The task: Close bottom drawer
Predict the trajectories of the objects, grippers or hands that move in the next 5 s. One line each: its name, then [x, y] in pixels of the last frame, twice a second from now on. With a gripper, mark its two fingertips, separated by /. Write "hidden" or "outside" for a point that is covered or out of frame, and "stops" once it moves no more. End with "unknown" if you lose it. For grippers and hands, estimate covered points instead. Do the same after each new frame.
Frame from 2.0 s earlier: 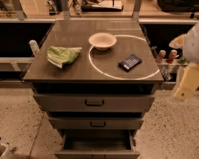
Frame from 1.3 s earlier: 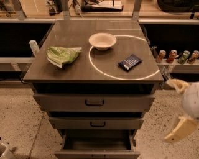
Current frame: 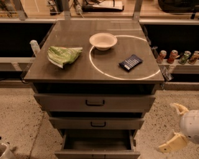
robot gripper with yellow fingers: [171, 105]/[156, 149] [166, 111]/[153, 149] [162, 117]/[149, 149] [157, 123]/[147, 146] [154, 128]/[149, 139] [151, 132]/[150, 135] [150, 132]/[149, 136] [150, 139]/[148, 142] [148, 145]/[147, 148] [146, 146]/[145, 149] [145, 148]/[144, 151]

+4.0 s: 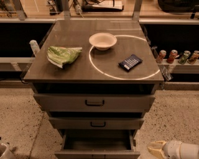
robot gripper with yellow fingers: [148, 145]/[147, 148] [146, 146]/[145, 149] [145, 148]/[144, 151] [143, 150]/[142, 152] [141, 152]/[141, 154] [141, 152]/[140, 154] [139, 151]/[138, 154] [138, 152]/[137, 154] [137, 153]/[136, 156] [137, 154]/[136, 156] [136, 152]/[135, 154]

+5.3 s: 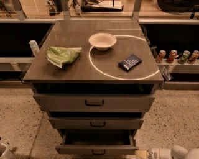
grey drawer with black handle: [97, 142] [97, 140] [97, 139] [97, 136] [97, 134] [97, 134] [98, 132] stops
robot gripper with yellow fingers: [135, 151]/[135, 153] [134, 148]/[134, 150] [134, 146]/[133, 148] [132, 143]/[132, 145] [131, 140]/[130, 143] [130, 140]/[129, 142] [129, 139]/[128, 141] [128, 138]/[128, 140] [130, 138]/[129, 140] [133, 140]/[132, 142] [136, 141]/[135, 143]

